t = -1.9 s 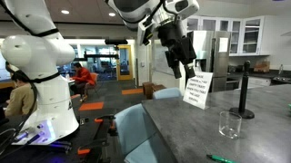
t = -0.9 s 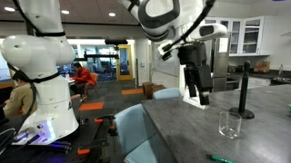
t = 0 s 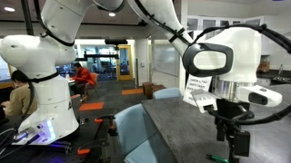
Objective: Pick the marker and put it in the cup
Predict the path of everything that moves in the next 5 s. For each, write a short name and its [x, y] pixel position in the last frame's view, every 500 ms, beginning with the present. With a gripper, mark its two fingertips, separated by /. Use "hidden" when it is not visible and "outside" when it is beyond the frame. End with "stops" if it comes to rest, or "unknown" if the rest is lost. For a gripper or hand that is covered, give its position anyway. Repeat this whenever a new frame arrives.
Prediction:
green marker: [222, 159] [222, 159] [222, 159] [222, 159] [229, 161] [237, 156] [248, 138] [250, 140] [253, 142] stops
gripper: [234, 161]/[221, 141] outside/[221, 148] outside/[221, 150] outside/[222, 155] [230, 161]/[229, 160] [236, 160]/[235, 158] [246, 135]/[244, 133] [245, 109]/[243, 108] [238, 105]/[235, 103] [261, 113]/[248, 105] [252, 124]/[248, 113]

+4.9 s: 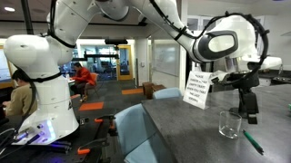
green marker: [253, 142] [253, 142] [253, 142] [253, 142] [253, 142] [252, 142] [252, 142] [254, 139] [272, 131] [275, 118] [273, 109]
clear glass cup: [230, 125] [230, 125] [230, 125] [230, 125] [230, 125] [230, 125] [228, 125] [220, 125] stops
gripper: [254, 123]/[248, 112] [244, 133]/[250, 124] [243, 136]/[256, 129] [245, 138]/[259, 131] [244, 142]/[260, 137] [248, 146]/[260, 142] [251, 146]/[257, 144] [260, 144]/[262, 143] [280, 134]/[282, 133] [285, 119]/[285, 117] [288, 107]/[287, 106]

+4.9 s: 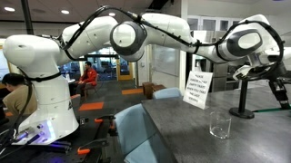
green marker: [273, 110] [274, 104] [270, 93] [262, 93] [242, 96] [221, 99] [213, 98] [221, 100] [231, 106] [229, 111] [226, 117]
gripper: [287, 109]/[287, 107] [287, 101]/[285, 100] [283, 89]/[281, 88] [271, 89]/[269, 88] [254, 90]/[252, 89] [227, 96]/[225, 95] [218, 91]/[217, 90] [230, 93]/[228, 92] [238, 100]/[237, 100] [240, 107]/[239, 106] [240, 109]/[237, 106]

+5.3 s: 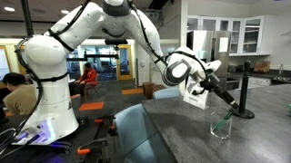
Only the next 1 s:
gripper: [237, 106]/[231, 103] [228, 95]/[219, 91] [219, 94]/[209, 90]

